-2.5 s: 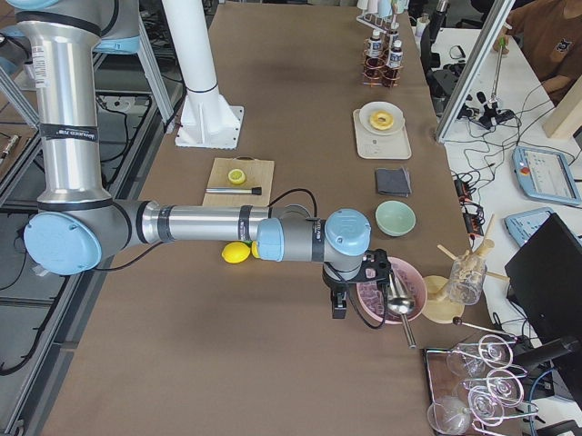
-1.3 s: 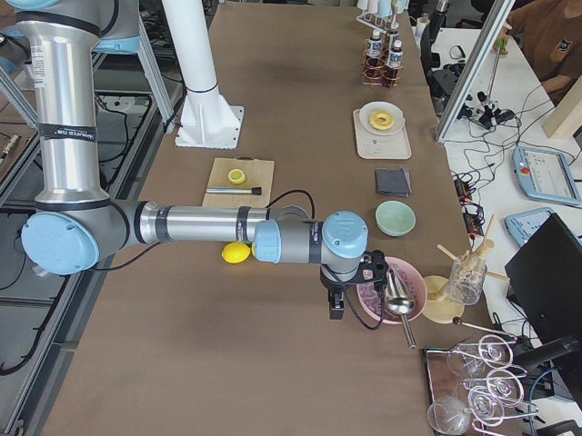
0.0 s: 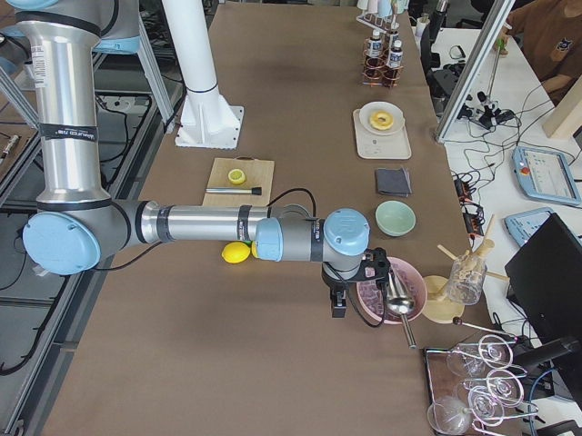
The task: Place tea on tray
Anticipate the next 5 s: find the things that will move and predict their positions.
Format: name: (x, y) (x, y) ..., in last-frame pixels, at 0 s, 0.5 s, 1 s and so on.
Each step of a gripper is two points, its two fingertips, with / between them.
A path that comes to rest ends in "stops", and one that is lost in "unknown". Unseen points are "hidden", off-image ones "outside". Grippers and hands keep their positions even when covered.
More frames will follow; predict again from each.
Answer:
robot's left gripper: outside outside outside outside outside outside outside (356, 7)/(355, 11) (363, 15)/(362, 24) (367, 22)/(366, 31) (373, 19)/(371, 30)
robot's right gripper: (334, 276)/(336, 309) (333, 276)/(335, 309) (333, 276)/(335, 309) (333, 276)/(334, 310) (331, 277)/(333, 311) (328, 279)/(329, 312) (329, 280)/(330, 313) (328, 282)/(329, 315) (325, 286)/(325, 320) stops

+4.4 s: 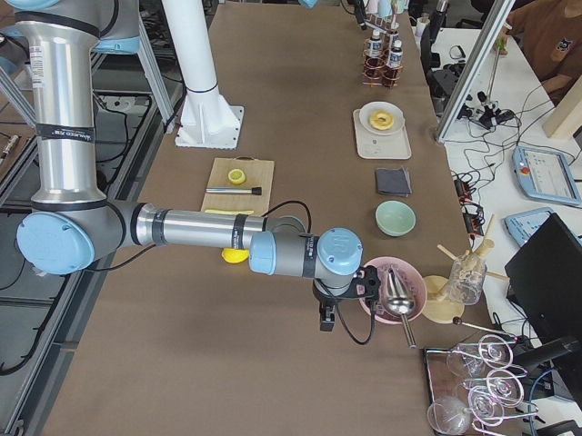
tea bottle with white cap: (374, 54) (374, 54) (374, 54) (374, 54) (374, 54) (374, 54) (374, 53) (375, 48) (375, 44) (375, 32) (375, 18)
robot's left gripper: (366, 21)/(365, 30) (372, 19)/(370, 30) (376, 23)/(374, 33) (381, 27)/(379, 36) (381, 29)/(379, 37) (379, 30)/(378, 38) (379, 31)/(378, 38) (380, 32)/(379, 36) (383, 25)/(382, 28) (385, 15)/(384, 18) outside

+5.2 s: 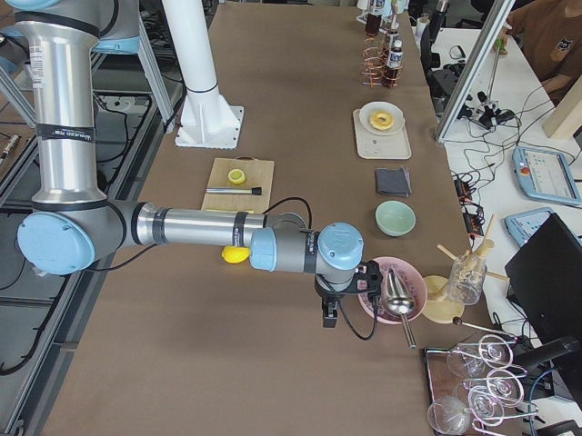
tea bottle with white cap: (375, 13) (357, 25) (339, 39) (325, 67) (319, 85) (312, 103) (310, 110) stops
robot's left gripper: outside outside (348, 14)/(348, 17) (331, 42)/(332, 47) (315, 69)/(316, 74) (315, 82)/(315, 87) (315, 87)/(315, 92) (314, 88)/(315, 93) (314, 89)/(314, 94) (313, 86)/(314, 95) (316, 75)/(317, 87)

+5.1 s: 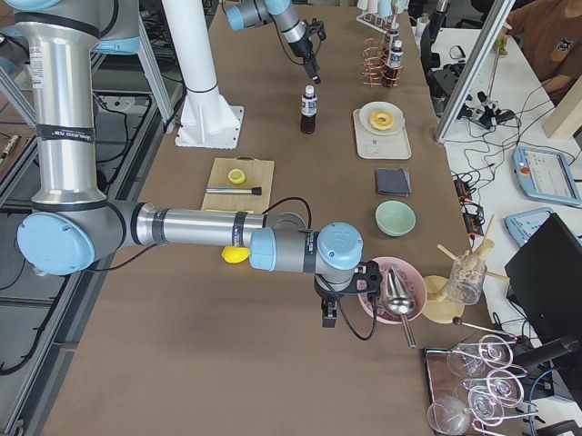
robot's left gripper: (318, 72)/(319, 84) (344, 50)/(344, 63) (370, 17)/(370, 31) outside/(375, 1) outside outside outside stops
robot's right gripper: (327, 285)/(327, 318) (339, 275)/(340, 308) (362, 232)/(363, 262) (373, 164)/(373, 190) (361, 109)/(364, 131) (348, 89)/(350, 106) (334, 76)/(332, 91) (318, 74)/(314, 89) (308, 79)/(305, 93) (312, 81)/(312, 94) (312, 85)/(312, 97)

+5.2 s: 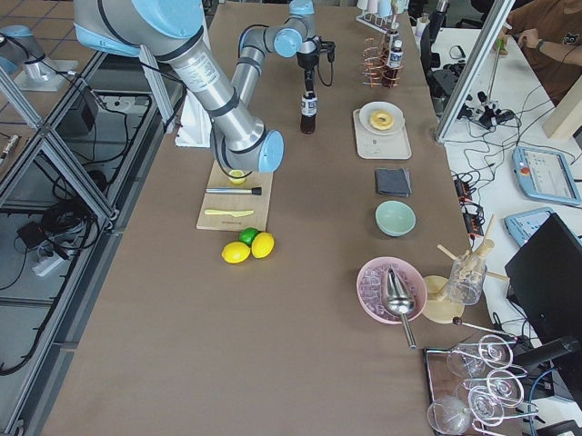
tea bottle with white cap: (308, 111) (310, 111) (321, 109) (331, 108) (353, 114) (386, 126) (387, 130) stops
robot's right gripper: (311, 86)/(311, 97) (310, 88)/(309, 98) (311, 90)/(311, 95) (325, 85)/(325, 90) (359, 90)/(359, 95) (391, 101)/(392, 106) (394, 108)/(395, 114) (391, 109)/(392, 114) (391, 111)/(392, 116) (392, 109)/(393, 118) (395, 90)/(398, 106)

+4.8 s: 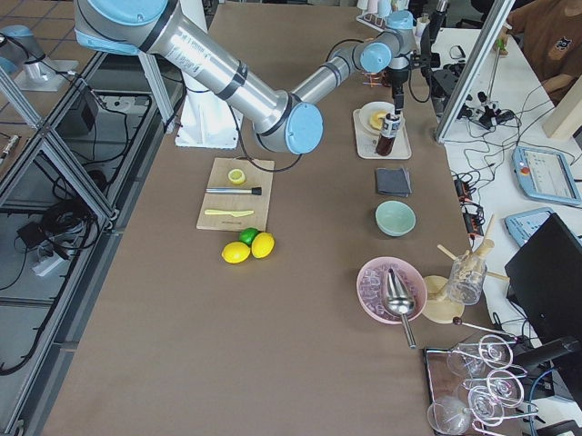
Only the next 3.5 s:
robot's right gripper: (394, 99)/(397, 114) (391, 79)/(393, 95) (372, 132)/(377, 148) (360, 225)/(370, 248) (350, 266)/(355, 297) stops

